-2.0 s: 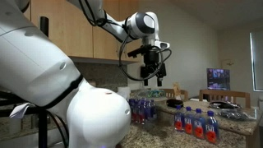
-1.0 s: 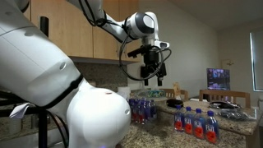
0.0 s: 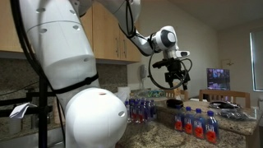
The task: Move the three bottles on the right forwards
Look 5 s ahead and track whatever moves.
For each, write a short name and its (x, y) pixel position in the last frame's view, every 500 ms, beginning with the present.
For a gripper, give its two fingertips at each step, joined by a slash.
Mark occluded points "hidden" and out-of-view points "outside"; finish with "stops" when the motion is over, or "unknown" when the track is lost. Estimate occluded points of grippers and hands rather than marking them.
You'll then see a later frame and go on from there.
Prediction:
Fiji water bottle: (189, 121) (189, 121) (189, 121) (189, 121) (189, 121) (189, 121) (189, 121) (189, 121) (189, 121) (188, 117) (181, 120)
gripper: (185, 90)/(173, 89) (186, 89)/(174, 89) (187, 91)/(175, 91) (194, 97)/(181, 96) (192, 103)/(179, 101) (194, 106)/(182, 103) (192, 109)/(184, 107) (193, 111)/(187, 110) (192, 111)/(188, 110) (191, 106)/(186, 105) (184, 107)/(180, 106)

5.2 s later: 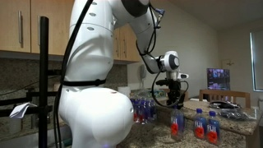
Fiji water bottle: (176, 122) (171, 123) (166, 123) (163, 124) (163, 124) (163, 125) stops
gripper: (179, 109)/(175, 108) (167, 110)/(164, 109) (164, 110)/(161, 109) (163, 112)/(161, 110) (163, 113)/(160, 112) (164, 114)/(161, 112) (165, 114)/(162, 113) (165, 115)/(162, 113) (165, 115)/(162, 114) (167, 115)/(160, 112) (173, 109)/(164, 106)

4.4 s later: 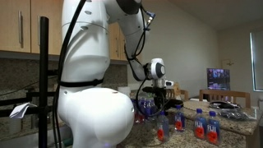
Fiji water bottle: (200, 125) (200, 125) (200, 125) (200, 125) (200, 125) (200, 125) (200, 125) (200, 125) (200, 124) (197, 119) (189, 114)
gripper: (166, 115)/(160, 113) (170, 112)/(161, 109) (192, 92)/(181, 91) (207, 93)/(194, 92) (203, 103)/(189, 101) (204, 110)/(191, 107) (207, 111)/(194, 109) (204, 112)/(198, 111) (203, 112)/(198, 111) (200, 104)/(195, 104) (191, 100)/(186, 100)

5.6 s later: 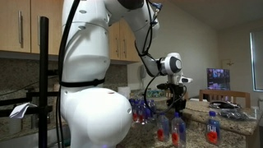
Fiji water bottle: (178, 131) (175, 130) (173, 131) stops
gripper: (181, 116)/(178, 115) (176, 117)/(174, 116) (175, 117)/(172, 115) stops

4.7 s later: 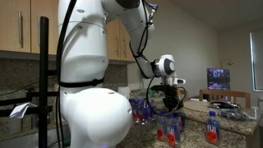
gripper: (175, 117)/(172, 115) (174, 117)/(170, 115) (174, 117)/(170, 116) (175, 118)/(169, 116) (177, 117)/(167, 114) (203, 88)/(190, 89) (225, 89)/(207, 90) (236, 100)/(216, 100) (229, 107)/(210, 107) (224, 115)/(207, 114) (219, 117)/(206, 115)

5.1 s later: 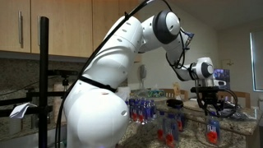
Fiji water bottle: (213, 128) (215, 129) (213, 128) (205, 128) (192, 130) (186, 133) (189, 135) (186, 129) (181, 120) (184, 123) (185, 130)
gripper: (218, 117)/(207, 115) (217, 117)/(211, 116) (217, 117)/(210, 116) (207, 115)/(201, 114) (194, 118)/(189, 116) (190, 122)/(186, 120) (191, 123)/(188, 122) (190, 117)/(185, 116) (183, 108)/(179, 107) (186, 111)/(181, 110) (189, 119)/(185, 118)

